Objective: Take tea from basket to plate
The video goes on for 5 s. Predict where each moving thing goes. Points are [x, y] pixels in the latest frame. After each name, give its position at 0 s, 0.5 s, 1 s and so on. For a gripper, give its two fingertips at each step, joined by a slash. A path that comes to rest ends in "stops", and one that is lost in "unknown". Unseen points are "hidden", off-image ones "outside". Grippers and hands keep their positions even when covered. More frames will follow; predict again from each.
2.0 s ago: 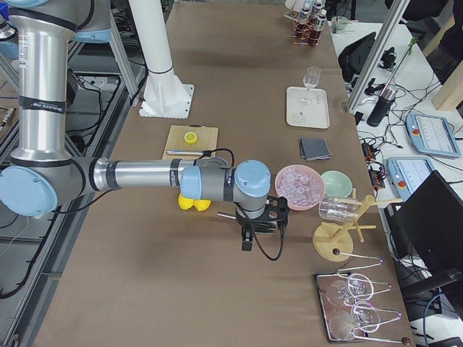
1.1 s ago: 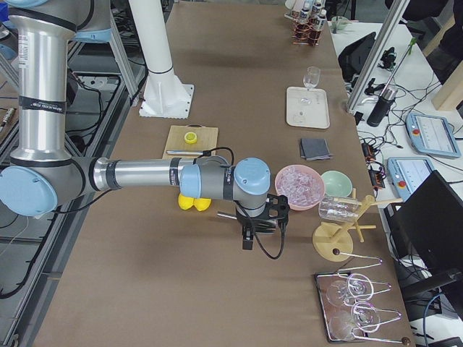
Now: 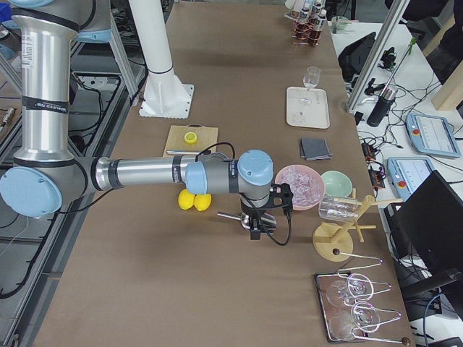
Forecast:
left gripper: [255, 239]/[257, 221] [263, 219]/[266, 203] [271, 199]/[274, 185] [278, 177]/[282, 164] [285, 146]/[286, 135] [297, 98]/[284, 92] [299, 91]/[281, 87] [295, 92]/[277, 90] [294, 93]/[277, 90] [296, 93]/[280, 88] [290, 93]/[275, 87]

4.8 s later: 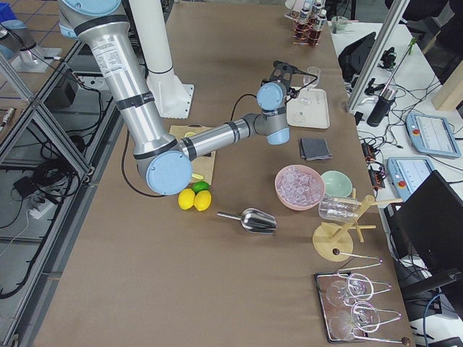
tea bottle: [316, 28] [316, 28] [316, 28] [316, 28] [315, 24] [311, 21] [294, 40] [276, 58] [263, 75] [257, 92] [254, 100]
copper wire basket: [307, 29] [307, 29] [307, 29] [307, 29] [305, 24] [301, 22] [283, 37] [264, 52] [251, 68] [245, 84] [243, 93]
tea bottle: [302, 22] [302, 22] [302, 22] [302, 22] [300, 17] [295, 15] [276, 31] [258, 47] [244, 63] [238, 80] [236, 88]
tea bottle: [313, 18] [313, 18] [313, 18] [313, 18] [311, 13] [307, 11] [290, 26] [272, 41] [260, 56] [255, 72] [253, 80]
left gripper: [297, 93]/[282, 87] [284, 93]/[268, 88] [270, 93]/[253, 90] [258, 93]/[239, 91] [258, 93]/[239, 91] [258, 93]/[239, 91] [258, 93]/[239, 92] [258, 94]/[239, 92] [258, 94]/[239, 92] [260, 94]/[241, 92] [261, 93]/[243, 91]
right gripper: outside outside outside outside outside outside outside outside [259, 25]/[265, 25] [251, 43]/[257, 43] [247, 52]/[253, 52]

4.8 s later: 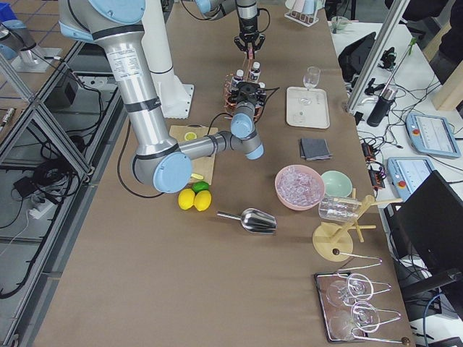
tea bottle: [254, 100] [254, 100] [254, 100] hidden hidden hidden hidden hidden hidden [261, 89] [273, 77]
left gripper: [260, 94]/[242, 92] [262, 92]/[244, 90] [264, 91]/[246, 88] [266, 88]/[249, 84] [266, 87]/[252, 83] [265, 87]/[254, 83] [264, 87]/[255, 84] [265, 83]/[257, 80] [267, 77]/[259, 75] [269, 72]/[261, 69] [281, 61]/[273, 57]

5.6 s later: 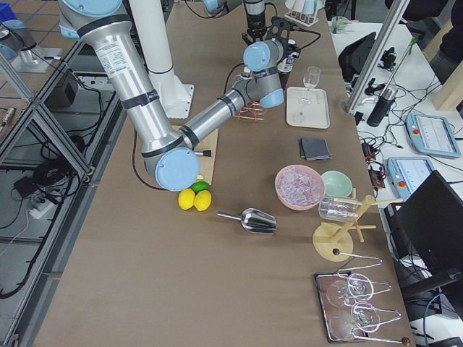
tea bottle: [287, 64] [302, 68] [316, 73] [311, 86] [307, 97] [304, 100] stops
copper wire basket: [252, 94] [262, 77] [272, 60] [281, 46] [290, 34] [296, 29] [301, 30] [306, 31] stops
tea bottle: [244, 86] [254, 70] [265, 54] [274, 40] [283, 28] [290, 22] [296, 23] [302, 25] stops
tea bottle: hidden hidden [281, 47] [290, 34] [298, 23] [303, 18] [308, 20] [314, 21] stops
left gripper: [295, 48]/[288, 44] [312, 52]/[305, 49] [326, 58]/[319, 54] [319, 71]/[312, 68] [313, 83]/[306, 79] [310, 85]/[304, 82] [309, 87]/[302, 82] [308, 89]/[300, 83] [307, 90]/[298, 83] [305, 90]/[295, 82] [304, 90]/[293, 81]
right gripper: [255, 48]/[260, 48] [266, 30]/[271, 30] [276, 14]/[281, 14] outside outside outside outside outside outside outside outside

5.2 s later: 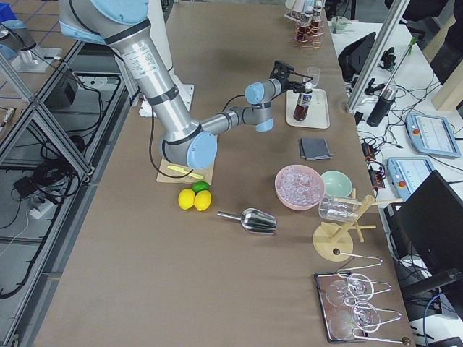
left gripper: [303, 90]/[292, 81] [295, 90]/[285, 79] [288, 93]/[279, 82] [277, 123]/[271, 110] [265, 167]/[264, 152] [256, 204]/[258, 188] [246, 227]/[248, 209] [240, 240]/[242, 222] [233, 254]/[236, 235] [230, 260]/[233, 241] [231, 260]/[234, 241]

